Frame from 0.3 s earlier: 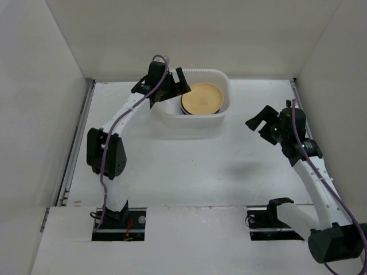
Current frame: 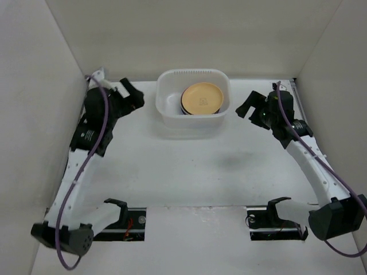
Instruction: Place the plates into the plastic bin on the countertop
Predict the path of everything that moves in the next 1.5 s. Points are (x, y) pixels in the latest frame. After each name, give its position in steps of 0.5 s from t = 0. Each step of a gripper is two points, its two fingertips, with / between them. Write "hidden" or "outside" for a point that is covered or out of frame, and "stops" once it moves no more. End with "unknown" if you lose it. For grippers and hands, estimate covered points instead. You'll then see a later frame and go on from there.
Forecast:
robot's left gripper: (122, 102)/(143, 93) (96, 161)/(117, 148) stops
robot's right gripper: (238, 109)/(255, 117) (261, 120)/(281, 129) (272, 138)/(293, 148) (267, 136)/(288, 145)

